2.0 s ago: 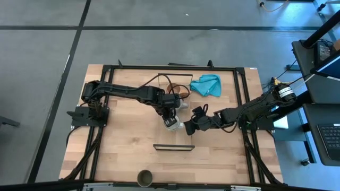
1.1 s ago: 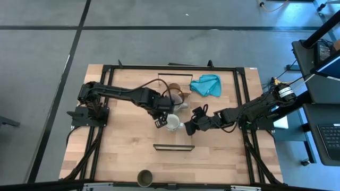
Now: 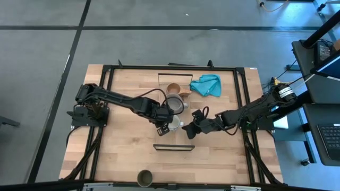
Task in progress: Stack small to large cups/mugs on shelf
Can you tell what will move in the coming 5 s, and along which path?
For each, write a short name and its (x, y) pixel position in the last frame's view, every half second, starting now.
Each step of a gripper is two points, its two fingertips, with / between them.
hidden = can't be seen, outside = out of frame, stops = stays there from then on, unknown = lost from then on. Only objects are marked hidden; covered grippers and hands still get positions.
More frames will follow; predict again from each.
robot's left gripper: (162, 120)/(163, 122) (163, 118)/(164, 120) (162, 117)/(163, 119) (160, 118)/(161, 120) (156, 123)/(157, 126) (144, 130)/(144, 133) (132, 147)/(133, 151) (134, 155)/(137, 159) (133, 164)/(137, 168) (135, 172)/(139, 176) (137, 169)/(142, 173)
robot's right gripper: (182, 128)/(182, 128) (182, 128)/(182, 128) (182, 128)/(182, 128) (181, 129)/(181, 129) (177, 134)/(177, 133) (182, 125)/(182, 123) (184, 119)/(184, 117) (183, 120)/(182, 118) (182, 122)/(182, 120) stops

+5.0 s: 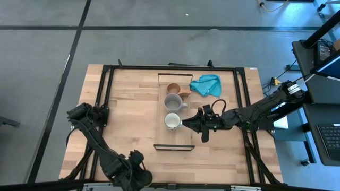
olive green cup: (144, 178) (144, 178) (144, 177) (146, 164) (149, 144) (151, 128) (153, 117) (152, 118) stops
robot's left gripper: (137, 169)/(142, 173) (138, 168)/(143, 171) (139, 169)/(141, 170) (135, 158)/(135, 158) (144, 130)/(145, 130) (145, 120)/(145, 120) (147, 109)/(147, 109) stops
robot's right gripper: (182, 124)/(182, 122) (182, 123)/(182, 121) (182, 123)/(182, 121) (182, 122)/(182, 120) (182, 116)/(183, 114) (184, 109)/(185, 108) (199, 102)/(199, 102) (210, 120)/(210, 120) (203, 136)/(203, 136) (200, 142)/(200, 142) (198, 143)/(198, 143)

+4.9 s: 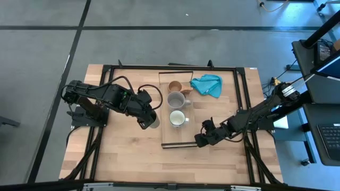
robot's right gripper: (199, 143)/(199, 143) (194, 142)/(194, 142) (190, 140)/(190, 140) (189, 139)/(189, 139) (194, 135)/(194, 135) (193, 140)/(193, 140) (198, 142)/(198, 142) (198, 144)/(198, 144) (197, 146)/(197, 146) stops

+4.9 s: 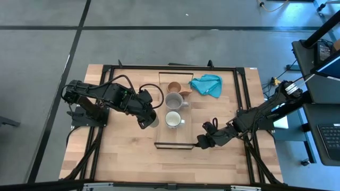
olive green cup: (151, 118) (151, 121) (159, 127) (166, 132) (169, 135) (171, 136) stops
robot's left gripper: (147, 110)/(147, 110) (147, 113)/(147, 113) (156, 121)/(156, 121) (163, 123)/(163, 123) (168, 127)/(168, 127) (170, 129)/(170, 129) (172, 129)/(172, 129) (172, 129)/(172, 129) stops
robot's right gripper: (195, 146)/(195, 146) (198, 141)/(198, 141) (197, 136)/(197, 136) stops

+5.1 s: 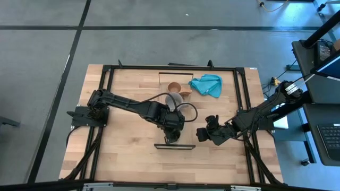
robot's left gripper: (173, 127)/(173, 127) (173, 127)/(173, 127) (173, 127)/(173, 128) (173, 129)/(174, 129) (173, 129)/(174, 130) (173, 127)/(174, 128) (166, 113)/(166, 115) (149, 121)/(149, 123) (134, 117)/(133, 119) (124, 101)/(123, 102) (124, 94)/(123, 95)
robot's right gripper: (197, 135)/(197, 135) (196, 135)/(197, 135) (196, 134)/(197, 134) (196, 134)/(197, 134) (196, 134)/(197, 134) (196, 134)/(197, 134) (198, 121)/(198, 121) (205, 139)/(204, 139) (213, 124)/(212, 124) (227, 104)/(227, 104) (230, 103)/(230, 102)

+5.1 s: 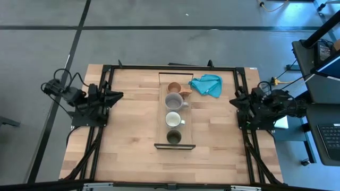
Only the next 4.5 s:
robot's left gripper: (124, 94)/(124, 95) (125, 102)/(125, 104) (127, 109)/(126, 110) (129, 113)/(128, 114) (129, 125)/(129, 126) (130, 128)/(129, 129) stops
robot's right gripper: (230, 102)/(229, 101) (230, 105)/(230, 105) (226, 108)/(226, 108) (223, 110)/(223, 110) (216, 115)/(215, 115) stops

